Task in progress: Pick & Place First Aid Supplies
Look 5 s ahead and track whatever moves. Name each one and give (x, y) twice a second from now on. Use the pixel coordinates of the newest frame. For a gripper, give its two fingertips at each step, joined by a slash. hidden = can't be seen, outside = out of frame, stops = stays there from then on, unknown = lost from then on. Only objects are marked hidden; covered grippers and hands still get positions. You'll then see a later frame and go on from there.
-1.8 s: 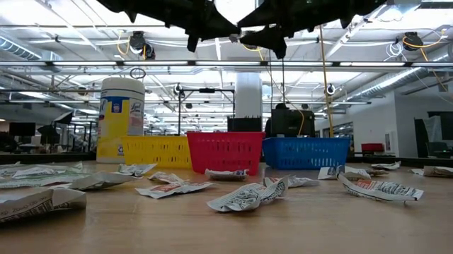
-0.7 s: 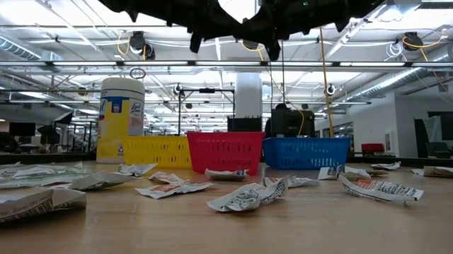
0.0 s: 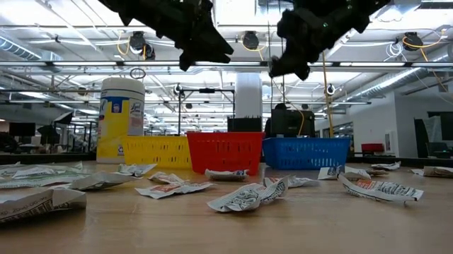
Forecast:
small white first aid packet: (273, 66) (297, 100) (300, 122) (303, 139) hidden hidden hidden hidden hidden hidden hidden
small white first aid packet: hidden hidden hidden hidden hidden hidden hidden hidden hidden (29, 97) (137, 44)
robot's left gripper: (232, 58)/(235, 50) (230, 61)/(233, 52) (230, 61)/(233, 52) (200, 84)/(206, 72) (106, 109)/(119, 102) (54, 107)/(70, 103) outside outside outside (37, 98)/(37, 98) (192, 21)/(192, 21)
robot's right gripper: (269, 72)/(269, 72) (298, 110)/(298, 110) (308, 134)/(307, 134) (303, 126)/(301, 128) (288, 114)/(288, 117) (283, 110)/(282, 112) (277, 105)/(276, 107) (276, 103)/(275, 105) (275, 102)/(273, 104) (272, 100)/(271, 101) (254, 38)/(250, 48)

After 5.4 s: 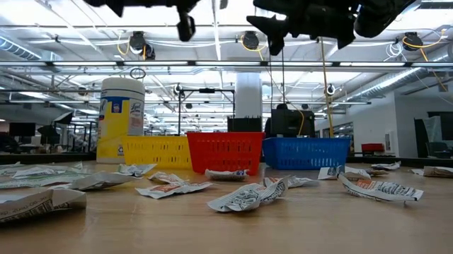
small white first aid packet: (224, 2) (262, 2) (265, 3) (270, 35) (284, 82) (302, 121) (302, 132) (309, 138) hidden hidden hidden
robot's left gripper: outside outside outside (255, 4)/outside (242, 16)/outside (239, 11)/outside (236, 16)/outside (218, 44)/(223, 23) (163, 97)/(177, 85) (138, 110)/(155, 102) (128, 163)/(147, 160)
robot's right gripper: (253, 1)/(247, 15) outside/(250, 4) outside outside (278, 77)/(278, 77) (298, 113)/(298, 113) (301, 128)/(300, 128) (304, 125)/(299, 126) (303, 118)/(297, 119) stops

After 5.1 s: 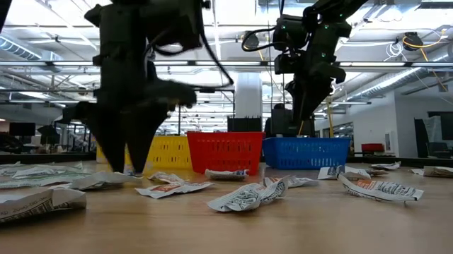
white packet with blue print: (136, 169) (139, 128) (142, 88) (209, 29) hidden hidden hidden (251, 26) (286, 81) (302, 112) (296, 136)
robot's left gripper: (120, 175)/(139, 175) (117, 186)/(118, 186) (134, 110)/(134, 110) (167, 37)/(167, 36) outside outside outside outside (229, 5)/outside stops
robot's right gripper: (300, 117)/(294, 118) (296, 116)/(291, 117) (294, 115)/(288, 115) (272, 101)/(271, 104) (240, 4)/(236, 19) outside outside (236, 1)/(236, 1) (282, 81)/(282, 81) (291, 108)/(291, 108) (285, 134)/(284, 134)

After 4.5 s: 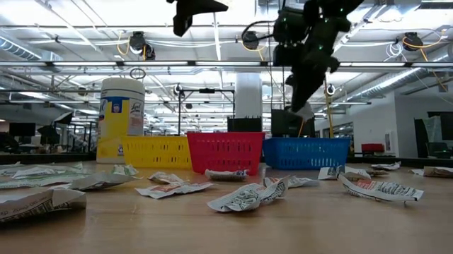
white packet with blue print: (302, 112) (296, 136) hidden hidden hidden hidden hidden hidden hidden hidden hidden
white packet with blue print: (227, 174) (227, 174) (227, 174) (227, 174) (227, 174) (227, 174) (227, 174) (227, 174) (229, 174) (235, 168) (232, 133)
robot's left gripper: (230, 6)/outside (229, 7)/outside (223, 17)/(227, 2) (165, 51)/(179, 39) (125, 80)/(144, 73) (204, 124)/(224, 115) (227, 159)/(249, 150) (206, 184)/(229, 179) (201, 189)/(222, 184) (222, 185)/(222, 185) (222, 124)/(222, 124)
robot's right gripper: (291, 108)/(291, 108) (285, 134)/(284, 134) (277, 124)/(277, 126) (267, 110)/(267, 113) (266, 98)/(264, 101) (269, 74)/(266, 76) (272, 75)/(269, 77) (273, 71)/(269, 73) (269, 65)/(265, 66) (265, 62)/(262, 62) (266, 62)/(262, 63)

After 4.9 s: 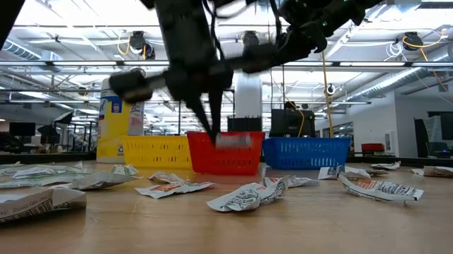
white packet with blue print: (232, 141) (229, 102) (227, 62) (231, 41) (241, 40) (263, 71) (285, 102) (302, 127) hidden hidden hidden
robot's left gripper: (223, 139)/(224, 139) (195, 71)/(195, 71) (210, 57)/(210, 57) (231, 42)/(231, 42) (232, 39)/(232, 39) (237, 25)/(242, 15) (238, 15)/(242, 1) stops
robot's right gripper: (266, 62)/(262, 63) (265, 61)/(263, 64) (244, 5)/(244, 22) (238, 17)/(243, 35) (237, 30)/(238, 33) (267, 59)/(267, 59) (298, 95)/(298, 95) (299, 126)/(299, 126) (297, 123)/(296, 125) (313, 110)/(325, 111) (363, 135)/(380, 130)

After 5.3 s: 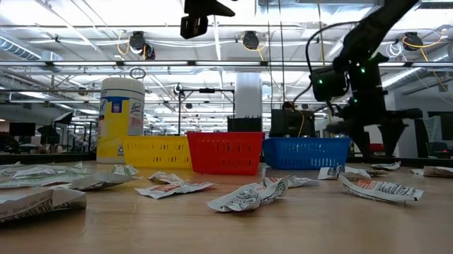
white packet with reddish print: (383, 166) (383, 166) (380, 152) (368, 123) (312, 109) (254, 105) (236, 125) hidden hidden hidden hidden
robot's left gripper: (236, 11)/outside (235, 13)/outside (234, 13)/outside (209, 33)/(210, 20) (167, 33)/(167, 21) (147, 37)/(148, 26) (150, 33)/(150, 22) (148, 33)/(149, 22) (104, 60)/(114, 53) (36, 78)/(50, 77) (28, 105)/(47, 106)
robot's right gripper: (370, 154)/(388, 150) (385, 167)/(394, 165) (389, 153)/(389, 153) (366, 120)/(366, 120) (311, 101)/(311, 101) (247, 101)/(247, 101) (231, 128)/(231, 128) (230, 134)/(233, 134) (230, 110)/(237, 112) (230, 93)/(235, 95) (232, 94)/(236, 96)

